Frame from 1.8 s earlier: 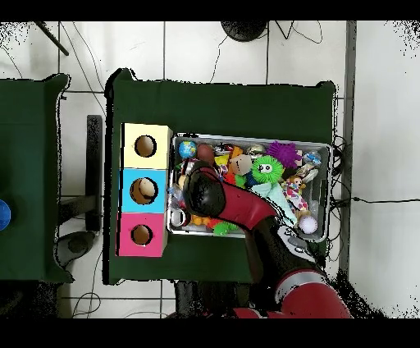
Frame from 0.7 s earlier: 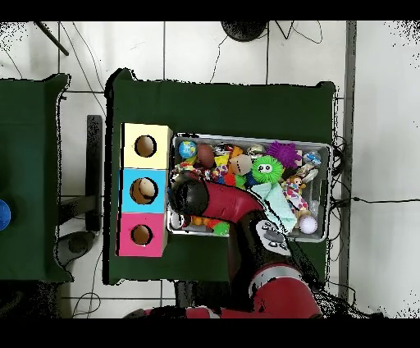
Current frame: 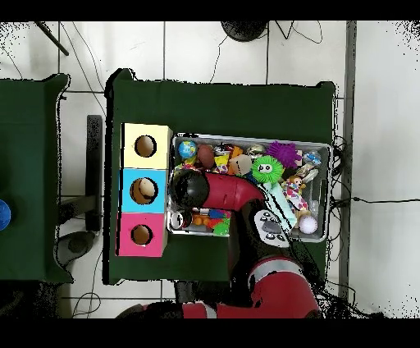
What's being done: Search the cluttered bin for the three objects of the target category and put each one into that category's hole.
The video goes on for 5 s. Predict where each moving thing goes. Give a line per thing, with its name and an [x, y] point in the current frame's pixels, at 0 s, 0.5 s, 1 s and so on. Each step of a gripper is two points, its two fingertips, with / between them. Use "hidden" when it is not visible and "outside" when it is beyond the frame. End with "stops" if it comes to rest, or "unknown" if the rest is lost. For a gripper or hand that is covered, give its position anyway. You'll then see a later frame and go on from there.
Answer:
gripper: [188, 180]/[188, 180] [183, 181]/[193, 180] [182, 182]/[195, 180] [187, 178]/[200, 177] [194, 176]/[206, 175] [198, 170]/[211, 169] [200, 169]/[213, 168] [206, 171]/[219, 170] [209, 178]/[222, 177] [207, 179]/[219, 179] [202, 183]/[214, 183]

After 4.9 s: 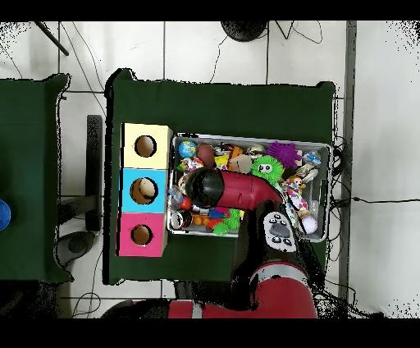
gripper: [205, 181]/[217, 181] [198, 184]/[210, 184] [197, 184]/[209, 185] [193, 177]/[206, 178] [189, 164]/[202, 166] [182, 167]/[195, 168] [176, 175]/[189, 175] [184, 182]/[196, 182] [193, 179]/[205, 179] [196, 173]/[209, 173] [198, 163]/[210, 163]

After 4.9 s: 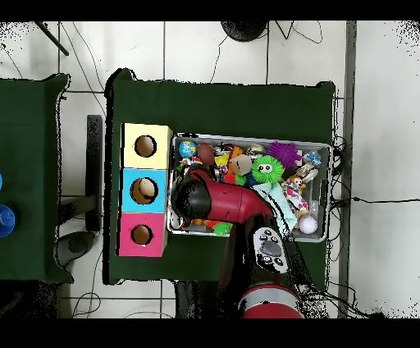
doll in colourful spotted dress: [191, 171] [191, 171] [191, 171] [190, 172] [190, 174] [188, 178] [187, 181] [187, 181] [186, 183] hidden hidden
gripper: [197, 165]/[210, 165] [201, 159]/[213, 160] [201, 161]/[214, 162] [202, 166]/[214, 167] [200, 166]/[212, 167] [193, 171]/[205, 173] [185, 176]/[197, 177] [183, 176]/[195, 177] [185, 176]/[187, 176] stops

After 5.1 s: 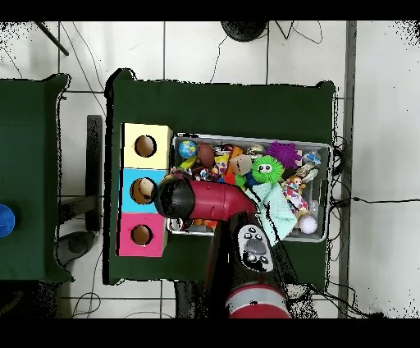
gripper: [184, 178]/[184, 178] [185, 179]/[185, 179] [187, 170]/[187, 170] [179, 149]/[179, 149] [165, 155]/[165, 155] [152, 158]/[152, 158] [158, 149]/[158, 149] [161, 157]/[161, 157] [147, 156]/[147, 156] [135, 148]/[135, 148] [136, 143]/[136, 143]

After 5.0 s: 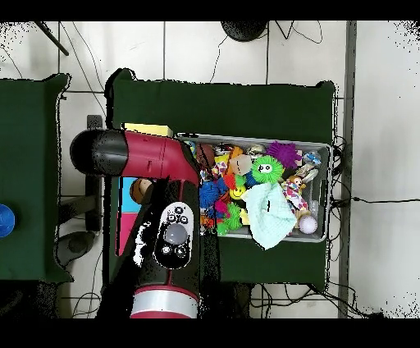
gripper: [136, 142]/[136, 142] [138, 143]/[138, 143] [140, 141]/[140, 141] [147, 141]/[147, 141] [153, 142]/[153, 142] [155, 140]/[155, 140] [155, 140]/[155, 140] [155, 140]/[155, 140] [155, 140]/[155, 140] [153, 139]/[153, 139] [141, 135]/[154, 139]

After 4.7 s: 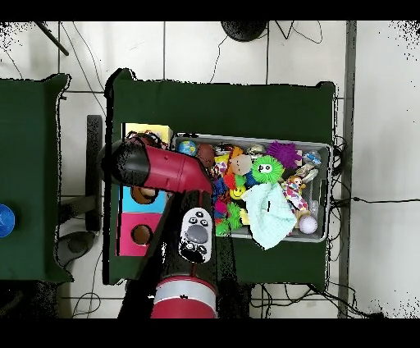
gripper: [150, 138]/[153, 139] [140, 135]/[154, 139] [140, 135]/[154, 139] [140, 135]/[154, 139] [146, 137]/[146, 137] stops

